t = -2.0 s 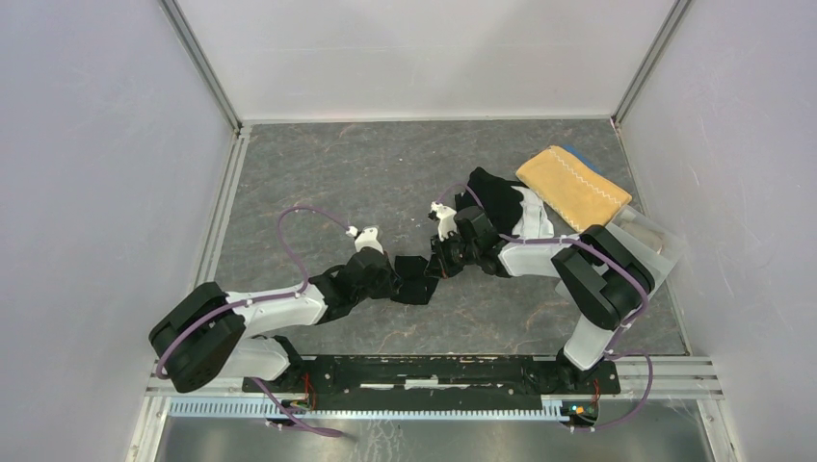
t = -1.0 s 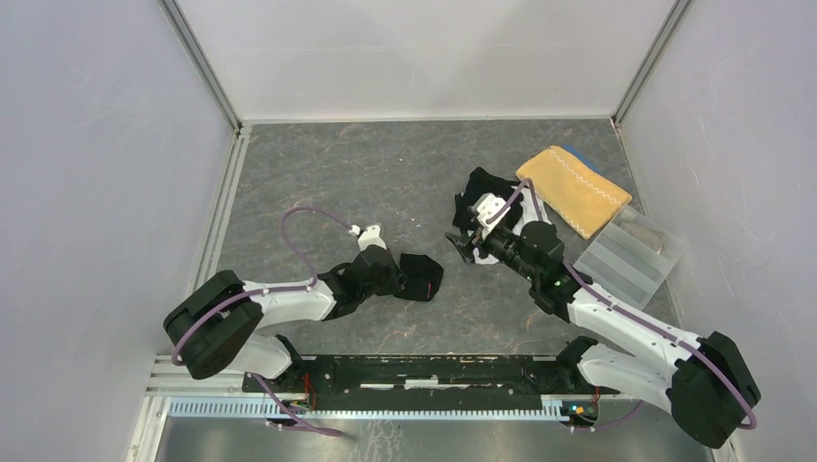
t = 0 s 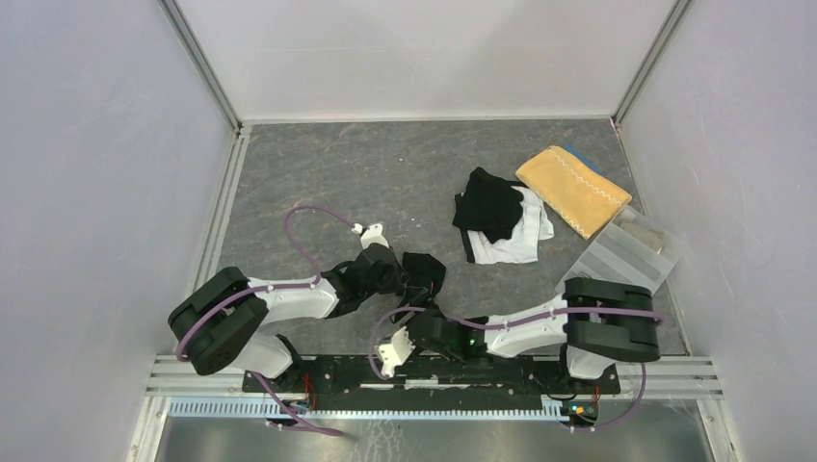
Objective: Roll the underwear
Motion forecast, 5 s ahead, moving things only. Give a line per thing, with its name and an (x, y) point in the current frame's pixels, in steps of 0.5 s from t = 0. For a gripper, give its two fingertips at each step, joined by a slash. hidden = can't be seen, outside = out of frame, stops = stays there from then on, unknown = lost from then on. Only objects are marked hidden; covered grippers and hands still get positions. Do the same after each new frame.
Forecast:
small folded black underwear: (423, 276) (423, 276) (423, 276) (423, 281) (409, 299) (402, 311) (405, 311) (407, 311) (410, 311) (412, 308) (413, 303)
robot's left gripper: (407, 277)/(407, 277) (407, 277)/(407, 277) (408, 276)/(408, 276) (367, 271)/(381, 266) (349, 283)/(364, 278) (344, 288)/(359, 282) (353, 292)/(370, 287) (369, 293)/(388, 290) (385, 300)/(402, 301) (390, 302)/(403, 302) (394, 300)/(404, 300)
robot's right gripper: (415, 310)/(406, 288) (418, 299)/(411, 282) (418, 290)/(418, 290) (420, 299)/(420, 299) (406, 319)/(406, 319) (398, 324)/(398, 324) (401, 320)/(401, 320) (410, 314)/(410, 314) (415, 309)/(415, 309) (417, 307)/(421, 303) (414, 304)/(423, 288)

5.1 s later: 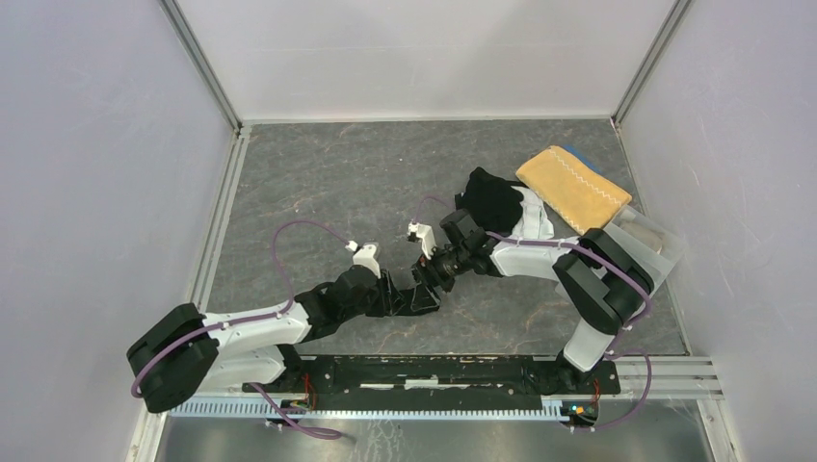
small folded black underwear: (414, 301) (415, 301) (415, 301) (415, 301) (416, 302) (416, 307) (454, 298) (522, 273) (591, 249) (586, 251) (576, 255)
robot's left gripper: (395, 299)/(404, 300) (396, 299)/(405, 299) (396, 299)/(405, 299) (397, 299)/(405, 299) (398, 299)/(406, 299) (398, 300)/(405, 301) (375, 275)/(396, 274) (365, 284)/(387, 282) (370, 290)/(391, 289) stops
robot's right gripper: (413, 306)/(422, 289) (420, 300)/(430, 279) (413, 300)/(421, 278) (413, 303)/(418, 285) (413, 307)/(415, 295) (415, 308)/(415, 305) (425, 307)/(425, 307) (477, 232)/(479, 231) (601, 238)/(603, 240) (596, 263)/(598, 265) (576, 254)/(579, 255)

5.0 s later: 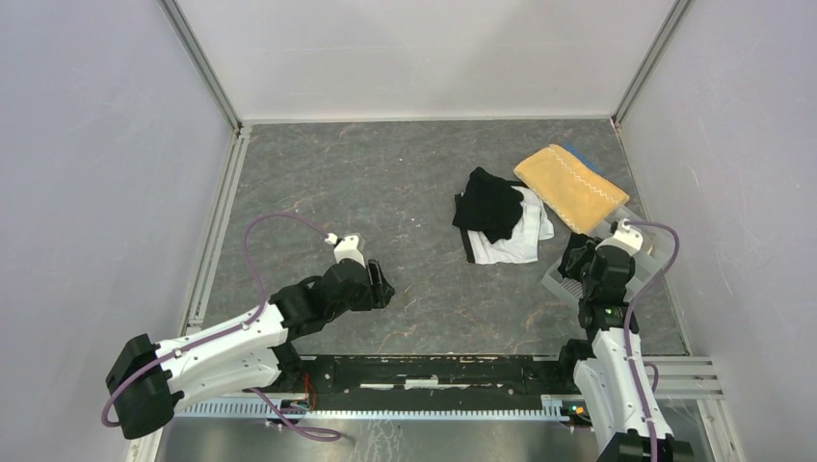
small folded black underwear: (576, 255) (516, 263) (446, 267) (408, 266) (427, 289) (436, 298) (437, 298) (439, 300) (433, 294) (393, 256) (369, 245)
clear divided organizer box: (605, 262) (551, 278) (488, 291) (451, 295) (451, 295) (451, 295) (451, 295) (451, 295) (445, 289) (408, 253) (385, 243)
white underwear with black trim: (508, 227) (502, 224) (494, 216) (491, 212) (490, 212) (489, 212) (489, 212) (489, 212) (488, 211) (484, 204) (484, 203)
loose black underwear: (488, 204) (483, 202) (476, 196) (475, 190) (474, 190) (474, 190) (474, 190) (474, 190) (473, 189) (472, 180) (472, 179)
grey striped fabric roll: (577, 290) (520, 306) (456, 318) (419, 322) (419, 322) (419, 322) (419, 322) (419, 322) (411, 314) (364, 263) (341, 244)
beige fabric roll: (633, 236) (580, 250) (519, 260) (483, 262) (483, 262) (483, 262) (483, 262) hidden (478, 259) (447, 244) (427, 242)
robot's left gripper: (373, 291)/(393, 290) (370, 289)/(389, 288) (355, 291)/(374, 287) (340, 290)/(360, 284) (339, 290)/(360, 285) (339, 290)/(360, 285) (340, 291)/(360, 285) (341, 291)/(362, 285) (338, 277)/(360, 270) (304, 264)/(326, 252) (302, 267)/(324, 255)
robot's right gripper: (574, 253)/(576, 255) (516, 261)/(518, 262) (428, 278)/(430, 278) (413, 257)/(415, 256) (435, 288)/(436, 286) (438, 301)/(440, 299) (429, 298)/(448, 284) (452, 296)/(467, 283) (469, 345)/(478, 333) (360, 293)/(371, 280) (449, 240)/(464, 232)

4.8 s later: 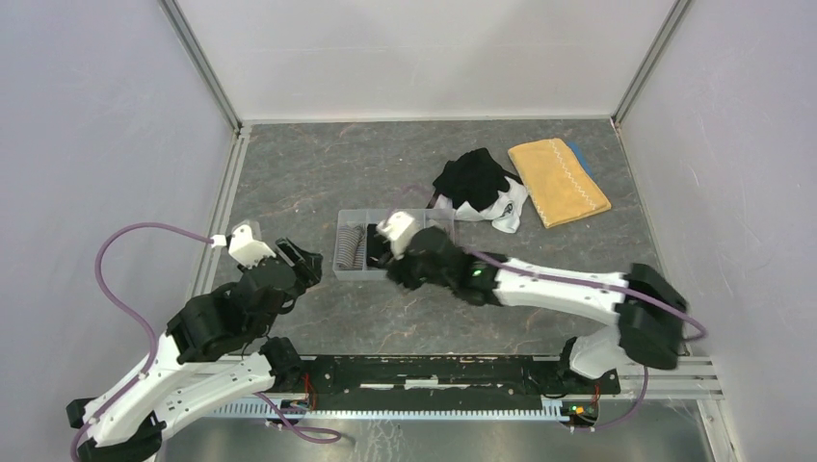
small folded black underwear: (378, 246) (350, 241) (305, 236) (284, 236) (283, 236) (285, 235) (285, 234) (279, 232) (268, 230) stops
clear divided organizer box: (394, 244) (366, 242) (320, 239) (302, 235) (301, 235) (301, 235) (300, 234) (294, 232) (285, 231) stops
white underwear with black trim: (484, 203) (484, 203) (484, 203) (474, 208) (474, 208) (472, 208) (479, 214) (511, 225) (501, 191) (456, 216) (411, 291)
loose black underwear: (472, 179) (472, 179) (472, 179) (470, 180) (470, 180) (470, 180) (472, 189) (482, 216) (471, 215) stops
grey striped fabric roll: (350, 246) (323, 239) (276, 230) (258, 231) (258, 231) (258, 231) (257, 231) (253, 229) (242, 226) stops
beige fabric roll: (437, 241) (406, 243) (360, 246) (343, 241) (342, 241) (342, 241) (342, 241) hidden hidden hidden hidden
robot's left gripper: (298, 267)/(320, 255) (318, 268)/(341, 257) (329, 267)/(352, 256) (346, 271)/(369, 263) (355, 275)/(379, 268) (357, 277)/(380, 270) (362, 272)/(385, 265) (362, 255)/(382, 248) (354, 240)/(373, 231) (357, 238)/(376, 229) (328, 234)/(347, 221)
robot's right gripper: (387, 272)/(399, 259) (480, 257)/(492, 252) (385, 240)/(397, 230) (469, 233)/(494, 224) (486, 223)/(508, 224) (480, 223)/(491, 225) (491, 212)/(491, 212) (509, 197)/(509, 197) (515, 152)/(515, 152) (462, 160)/(462, 160) (454, 264)/(467, 254)

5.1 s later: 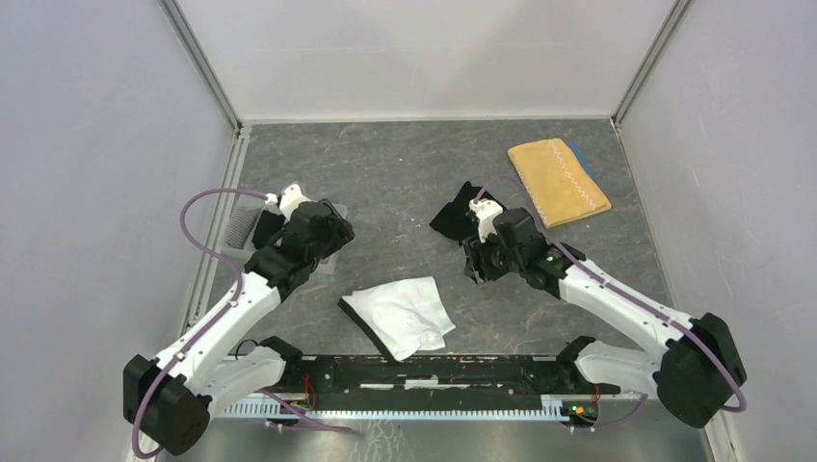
white underwear with black trim: (398, 317) (398, 317) (398, 317) (398, 317) (398, 317) (398, 317) (399, 313) (402, 308) (423, 278) (443, 263) (469, 262)
loose black underwear: (467, 213) (467, 213) (467, 160) stops
robot's left gripper: (330, 238)/(349, 225) (333, 257)/(353, 245) (328, 265)/(349, 253) (331, 268)/(352, 256) (330, 269)/(352, 257) (328, 268)/(349, 257) (327, 268)/(349, 257) (324, 267)/(346, 255) (327, 263)/(349, 251) (353, 264)/(373, 255) (396, 290)/(418, 287)
robot's right gripper: (465, 270)/(480, 261) (479, 244)/(487, 241) (466, 171)/(482, 166) (431, 290)/(443, 276) (412, 366)/(409, 339) (398, 366)/(391, 350) (396, 352)/(396, 352) (417, 291)/(417, 291) (442, 236)/(442, 236) (465, 212)/(465, 212) (517, 228)/(517, 228)

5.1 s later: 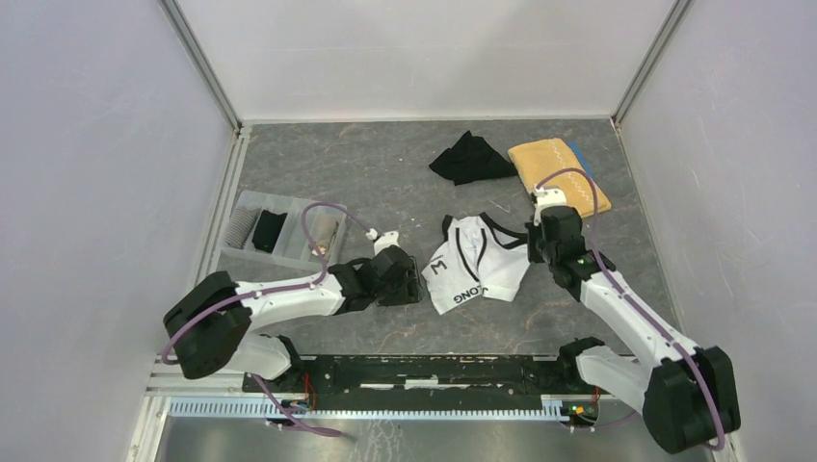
white underwear with black trim: (476, 262) (489, 262) (493, 262) (485, 262) (469, 264) (463, 264) (463, 264) (452, 231) (440, 221) (435, 261) (431, 265)
robot's left gripper: (402, 296)/(423, 294) (424, 300)/(445, 298) (444, 298)/(456, 296) (421, 287)/(421, 287) (391, 279)/(391, 279) (388, 284)/(388, 284) (389, 285)/(389, 285) (373, 256)/(373, 256) (376, 185)/(376, 185) (357, 287)/(365, 284) (354, 264)/(370, 257)
robot's right gripper: (532, 242)/(532, 242) (551, 251)/(551, 251) (553, 249)/(553, 249) (547, 249)/(547, 249) (530, 245)/(542, 243) (509, 284)/(527, 283) (511, 294)/(515, 294) (511, 255)/(511, 255) (505, 190)/(505, 190) (503, 287)/(510, 287) (500, 269)/(506, 268)

